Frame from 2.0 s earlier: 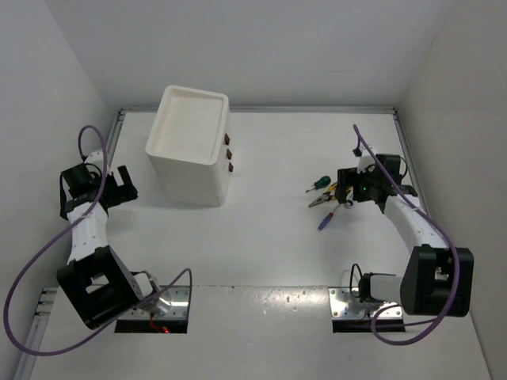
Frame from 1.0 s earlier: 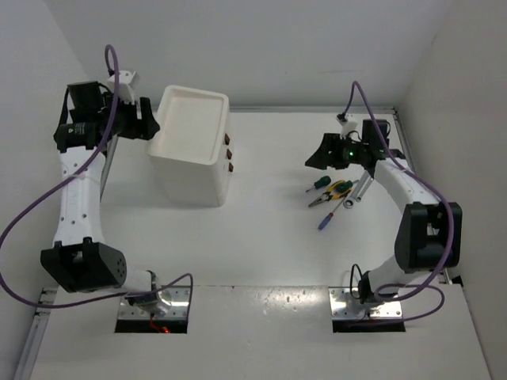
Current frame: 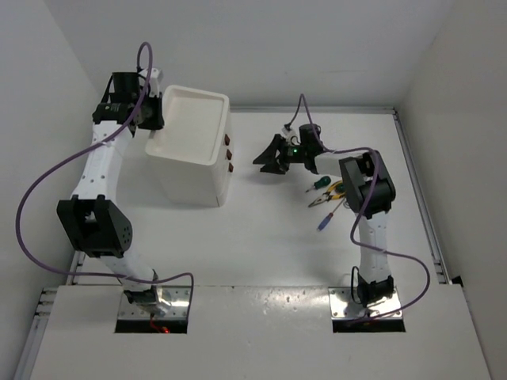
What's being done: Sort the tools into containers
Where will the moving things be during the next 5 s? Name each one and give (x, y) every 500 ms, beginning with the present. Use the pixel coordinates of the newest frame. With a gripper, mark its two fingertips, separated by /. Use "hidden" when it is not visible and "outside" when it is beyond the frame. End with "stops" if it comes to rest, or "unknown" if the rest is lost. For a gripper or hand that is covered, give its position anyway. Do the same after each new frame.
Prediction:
white drawer with brown handle: (203, 168) (203, 168) (203, 168) (203, 168) (204, 168) (213, 168) (230, 169) (240, 169) stops
robot's left gripper: (160, 122)/(164, 122) (162, 121)/(166, 122) (162, 121)/(166, 122) (162, 121)/(166, 122) (162, 121)/(166, 121) (162, 121)/(166, 121) (161, 120)/(165, 121) (162, 120)/(166, 120) (161, 121)/(171, 121) (149, 83)/(177, 86) (119, 103)/(153, 105)
robot's right gripper: (253, 162)/(260, 169) (238, 162)/(241, 173) (230, 160)/(232, 171) (230, 162)/(231, 171) (230, 166)/(230, 166) (242, 166)/(242, 166) (263, 167)/(263, 167) (271, 168)/(271, 169) (278, 169)/(280, 174) (289, 147)/(294, 154) (327, 162)/(341, 165)

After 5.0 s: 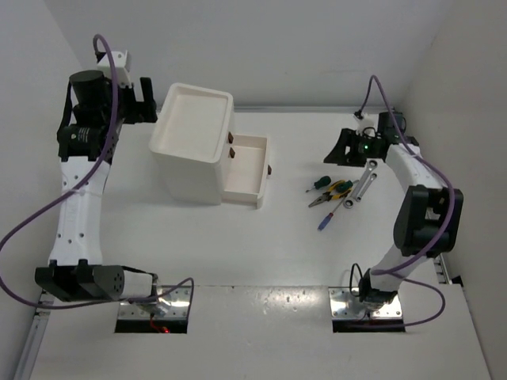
stubby green screwdriver: (346, 186) (346, 186) (346, 186) (346, 186) (346, 187) (345, 184) (314, 169) (272, 163) (250, 175) (234, 179) (233, 177)
robot's left gripper: (121, 101)/(155, 104) (115, 114)/(149, 115) (116, 115)/(150, 116) (119, 115)/(152, 116) (120, 115)/(152, 116) (120, 116)/(153, 117) (122, 115)/(154, 117) (125, 116)/(157, 117) (125, 119)/(157, 119) stops
robot's right gripper: (325, 161)/(337, 163) (340, 177)/(362, 176) (338, 185)/(359, 181) (333, 188)/(353, 182) (334, 190)/(353, 184) (337, 188)/(350, 184) (321, 158)/(334, 151) (258, 162)/(267, 154) (243, 170)/(255, 158) (283, 152)/(302, 138) (319, 182)/(342, 172)

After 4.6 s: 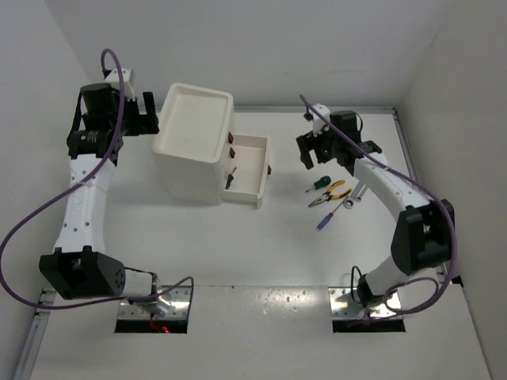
stubby green screwdriver: (319, 184) (319, 184) (319, 184) (319, 184) (315, 177) (291, 150) (256, 158) (249, 171) stops
robot's left gripper: (125, 119)/(157, 119) (125, 123)/(156, 123) (125, 126)/(156, 125) (127, 128)/(157, 128) (128, 129)/(158, 129) (130, 130)/(160, 129) (134, 131)/(163, 130) (137, 129)/(166, 128) (144, 124)/(167, 124) (161, 116)/(165, 117) (161, 125)/(167, 126)
robot's right gripper: (301, 159)/(322, 147) (318, 187)/(340, 176) (315, 190)/(336, 179) (317, 188)/(330, 181) (316, 186)/(328, 180) (292, 148)/(303, 140) (257, 155)/(268, 145) (268, 138)/(284, 129) (276, 164)/(287, 168) (280, 164)/(290, 172) (281, 172)/(290, 182)

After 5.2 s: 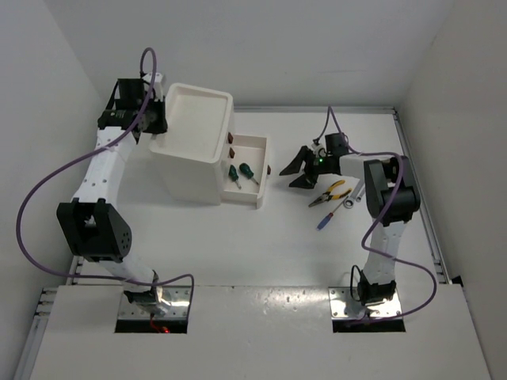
white drawer cabinet: (193, 143) (194, 144) (195, 145) (197, 146) (203, 146) stops
white drawer with brown handle: (242, 169) (238, 169) (233, 169) (224, 169) (215, 169) stops
white drawer with brown handle: (202, 152) (203, 153) (203, 153) (206, 154) (212, 154) (213, 154) (213, 154) (213, 154) (213, 154) (214, 154) (225, 154)
robot's left gripper: (163, 125)/(167, 126) (164, 126)/(168, 127) (165, 129)/(169, 129) (166, 129)/(170, 129) (177, 128)/(181, 129) (176, 129)/(180, 129) (168, 129)/(189, 131) (175, 131)/(182, 131) (175, 131)/(179, 131) stops
robot's right gripper: (281, 174)/(289, 185) (275, 180)/(276, 183) (262, 173)/(263, 176) (251, 170)/(253, 173) (241, 173)/(243, 175) (246, 167)/(250, 176) (262, 150)/(263, 159) (245, 153)/(244, 162) (244, 151)/(243, 157) (247, 154)/(247, 154) (259, 152)/(259, 152)

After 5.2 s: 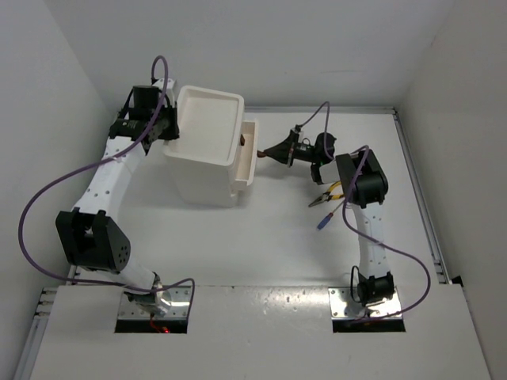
white drawer with brown handle: (230, 154) (248, 155) (253, 156) stops
robot's left gripper: (173, 130)/(177, 130) (173, 130)/(177, 130) (173, 130)/(177, 130) (161, 122)/(185, 123) (147, 85)/(177, 90) (149, 127)/(177, 135) (155, 132)/(182, 140) (160, 136)/(185, 142) (153, 136)/(178, 141) (149, 136)/(174, 140) (148, 137)/(174, 141)
robot's right gripper: (264, 152)/(264, 152) (284, 153)/(284, 154) (293, 157)/(293, 160) (303, 146)/(303, 156) (330, 141)/(343, 143) (350, 188)/(361, 178) (357, 183)/(358, 170) (344, 179)/(340, 169) (340, 186)/(335, 177) (337, 191)/(332, 183) (333, 188)/(333, 188)

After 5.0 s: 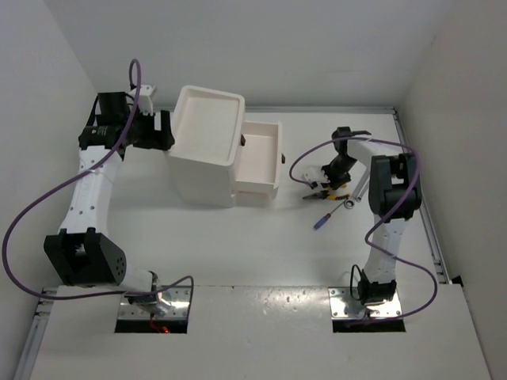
yellow-handled pliers: (328, 192) (325, 170) (313, 151) (277, 141) (256, 140) (252, 157) (250, 165) stops
robot's left gripper: (149, 137)/(174, 141) (147, 141)/(172, 141) (141, 144)/(169, 139) (139, 143)/(167, 137) (139, 142)/(167, 137) (140, 140)/(167, 134) (151, 107)/(180, 109) (171, 121)/(187, 124) (175, 122)/(179, 123) stops
robot's right gripper: (333, 188)/(333, 187) (339, 178)/(339, 177) (317, 150)/(318, 149) (273, 146)/(274, 146) (260, 150)/(261, 150) (249, 142)/(262, 149) (295, 127)/(309, 131) (298, 149)/(316, 152) (287, 165)/(304, 168) (279, 171)/(295, 172) (277, 173)/(294, 172)

